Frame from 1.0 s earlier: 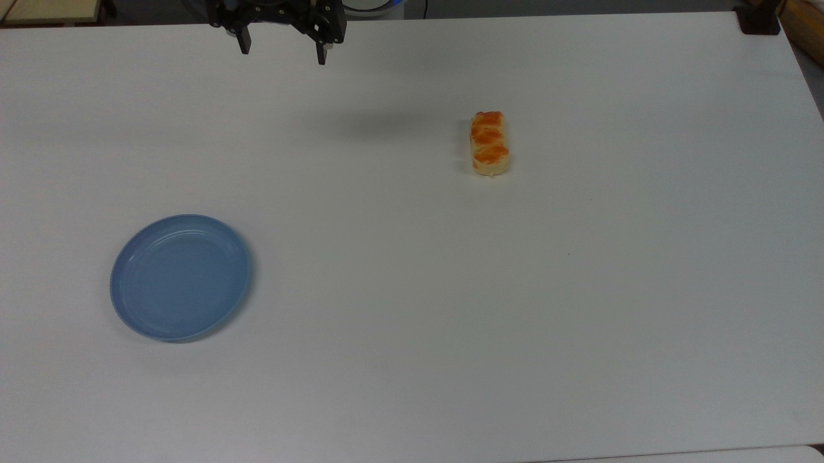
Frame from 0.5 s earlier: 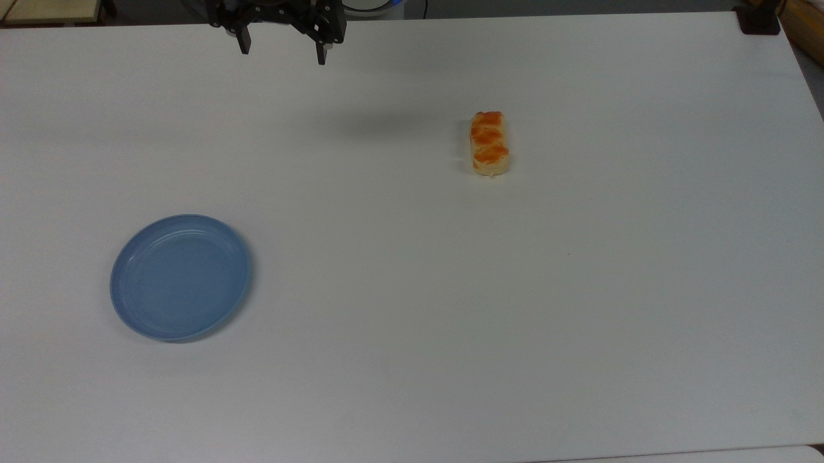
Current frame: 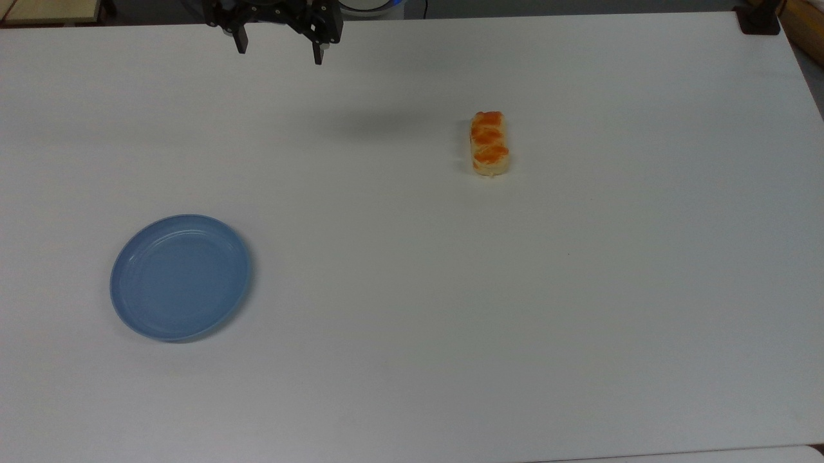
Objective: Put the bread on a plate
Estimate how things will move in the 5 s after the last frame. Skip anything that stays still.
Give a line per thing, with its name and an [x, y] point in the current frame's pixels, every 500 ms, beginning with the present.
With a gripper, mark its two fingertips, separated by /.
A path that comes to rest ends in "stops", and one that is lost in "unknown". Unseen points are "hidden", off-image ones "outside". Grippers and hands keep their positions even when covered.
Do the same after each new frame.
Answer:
black two-finger gripper: [242, 53]/[318, 64] [242, 53]/[318, 64] [242, 53]/[318, 64] [242, 53]/[318, 64] [242, 53]/[318, 64] [255, 53]/[332, 62] [297, 50]/[372, 54] [365, 68]/[435, 72] [422, 97]/[486, 103] [453, 129]/[511, 134] [468, 145]/[523, 150]

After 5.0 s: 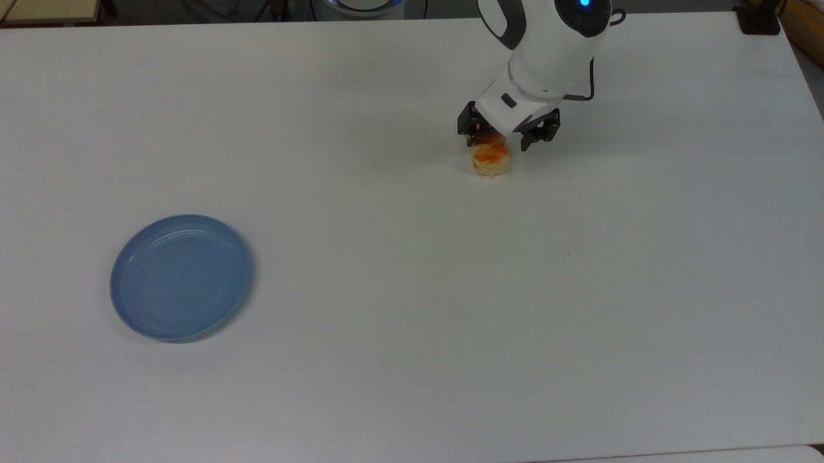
golden bread roll: [489, 143] [489, 143] [492, 141] [465, 114] [382, 74] [257, 88] [170, 148] [163, 208] [174, 249] [172, 269] [170, 286]
black two-finger gripper: [469, 145]/[523, 150] [467, 150]/[513, 154] [480, 145]/[505, 148] [454, 113]/[476, 117] [366, 68]/[396, 73] [241, 78]/[272, 87] [156, 139]/[182, 151] [150, 199]/[174, 211] [164, 240]/[186, 254] [159, 250]/[190, 272] [146, 236]/[197, 274]

